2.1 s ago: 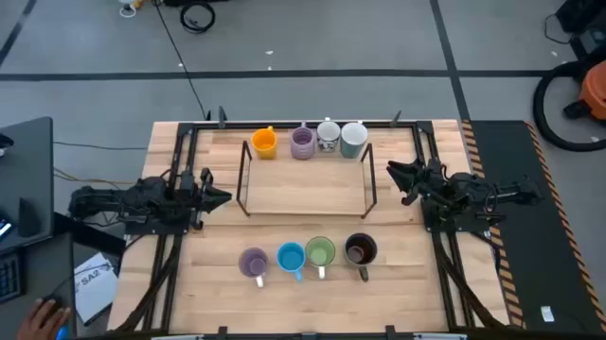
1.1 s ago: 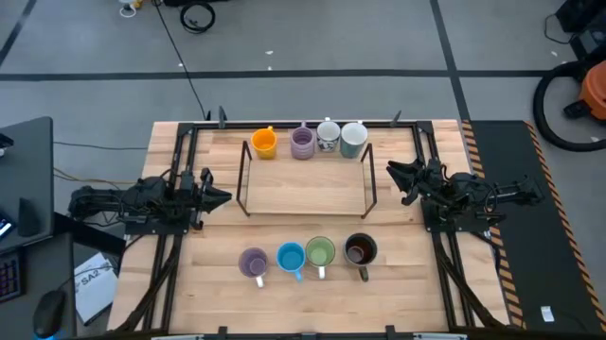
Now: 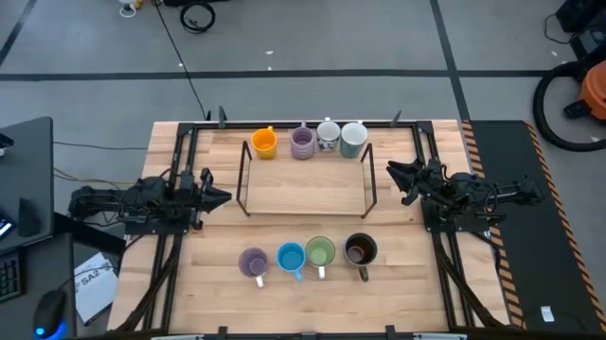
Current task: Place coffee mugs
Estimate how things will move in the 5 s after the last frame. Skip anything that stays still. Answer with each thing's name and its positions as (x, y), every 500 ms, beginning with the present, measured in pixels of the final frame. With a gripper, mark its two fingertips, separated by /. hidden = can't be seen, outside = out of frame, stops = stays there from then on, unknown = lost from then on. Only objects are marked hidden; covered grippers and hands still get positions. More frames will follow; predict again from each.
dark gray mug: (361, 252) (361, 252) (361, 252) (361, 252) (361, 252) (361, 252) (361, 252) (361, 252) (360, 248) (358, 244) (357, 239)
robot's left gripper: (232, 195)/(231, 198) (230, 191)/(229, 194) (227, 184)/(226, 187) (226, 174)/(226, 177) (223, 169)/(224, 176) (223, 167)/(224, 173) (236, 162)/(238, 170) (237, 161)/(239, 168) (239, 168)/(240, 175) stops
robot's right gripper: (386, 167)/(388, 162) (386, 167)/(388, 161) (394, 158)/(395, 153) (386, 160)/(388, 154) (350, 185)/(351, 177) (340, 206)/(339, 198) (350, 235)/(346, 224) (355, 245)/(350, 234) (353, 244)/(350, 236) (353, 240)/(352, 238) (352, 228)/(351, 225)

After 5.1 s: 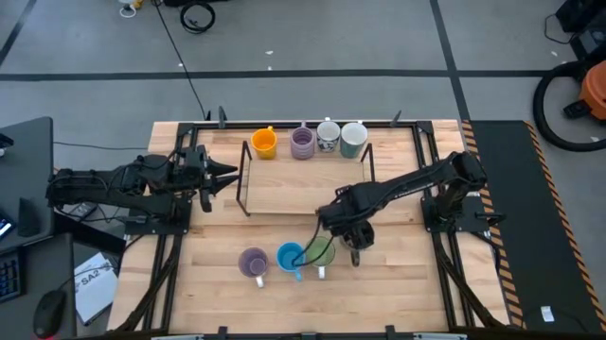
dark gray mug: (357, 238) (347, 214) (348, 200) (349, 198) (350, 196) stops
robot's right gripper: (351, 224)/(350, 221) (343, 201)/(342, 198) (343, 187)/(343, 184) (345, 188)/(344, 185) (347, 187)/(345, 183) (347, 184)/(345, 176) (346, 176)/(344, 168) (327, 190)/(323, 182) (317, 225)/(312, 213) (317, 242)/(314, 229) (318, 248)/(316, 235)

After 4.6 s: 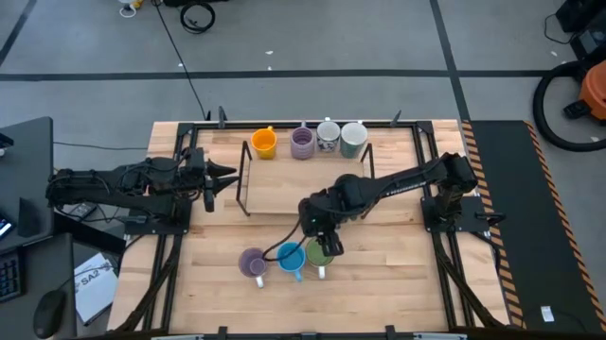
green and white mug: (320, 254) (320, 254) (321, 254) (323, 255) (325, 251) (323, 238) (319, 220) (318, 202) (320, 190) stops
robot's right gripper: (318, 243)/(315, 230) (319, 250)/(316, 237) (321, 250)/(319, 241) (321, 248)/(320, 243) (320, 245)/(320, 242) (317, 231)/(317, 229) (311, 209)/(310, 207) (311, 187)/(311, 185) (316, 182)/(316, 180) (321, 182)/(321, 179) (322, 182)/(321, 179)

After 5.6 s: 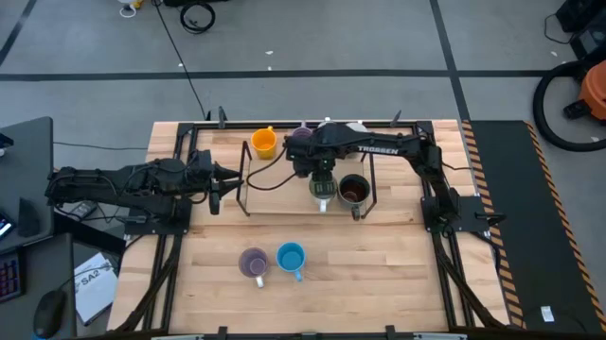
blue mug: (291, 259) (291, 259) (291, 259) (291, 259) (291, 259) (291, 259) (291, 259) (291, 259) (288, 260) (286, 257) (289, 233)
robot's left gripper: (243, 174)/(245, 181) (244, 179)/(245, 186) (242, 184)/(243, 191) (251, 199)/(251, 207) (270, 222)/(268, 231) (283, 231)/(283, 244) (285, 240)/(289, 250) (286, 244)/(290, 254) (286, 247)/(288, 255) (287, 248)/(288, 250) (293, 234)/(293, 236)
robot's right gripper: (319, 177)/(319, 169) (306, 191)/(304, 181) (291, 233)/(289, 221) (300, 234)/(299, 221) (311, 230)/(312, 216) (320, 215)/(323, 201) (328, 215)/(331, 201) (326, 218)/(329, 204) (326, 221)/(328, 207) (326, 221)/(328, 207) (333, 223)/(337, 209)

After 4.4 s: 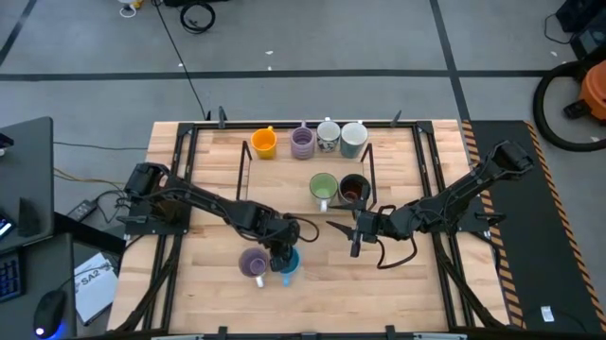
blue mug: (286, 262) (288, 238) (291, 214) (293, 195) stops
robot's left gripper: (287, 248)/(288, 252) (290, 240)/(290, 242) (295, 205)/(295, 207) (299, 182)/(298, 183) (299, 180)/(299, 182) (301, 179)/(301, 183) (301, 174)/(301, 183) (290, 186)/(290, 196) (267, 232)/(268, 243) (252, 241)/(254, 252) (248, 245)/(251, 256)
robot's right gripper: (326, 221)/(328, 207) (333, 224)/(336, 210) (337, 221)/(342, 207) (337, 224)/(341, 211) (337, 226)/(341, 212) (337, 226)/(341, 212) (337, 226)/(341, 213) (333, 223)/(337, 209) (327, 220)/(329, 206) stops

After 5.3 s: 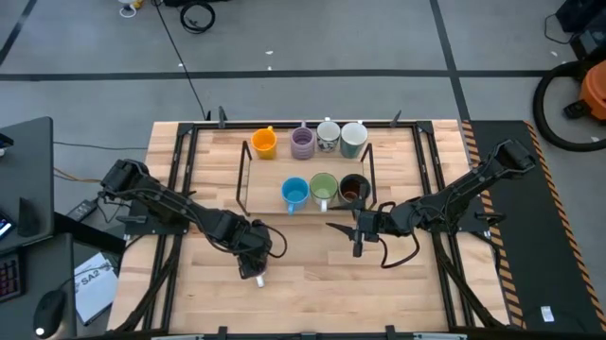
purple mug with white handle: (253, 264) (254, 258) (260, 236) (261, 213) (259, 195) stops
robot's left gripper: (252, 251)/(254, 258) (253, 251)/(253, 252) (269, 222)/(269, 223) (268, 195)/(268, 197) (261, 183)/(261, 185) (262, 182)/(262, 184) (263, 179)/(263, 184) (262, 176)/(263, 185) (265, 166)/(265, 176) (269, 138)/(269, 146) (275, 140)/(276, 147)
robot's right gripper: (326, 223)/(327, 209) (325, 223)/(327, 209) (324, 223)/(326, 209) (325, 227)/(326, 212) (325, 227)/(326, 212) (326, 227)/(327, 213) (326, 227)/(327, 213) (326, 227)/(327, 213) (326, 227)/(327, 213) (340, 215)/(342, 203) (361, 207)/(361, 194)

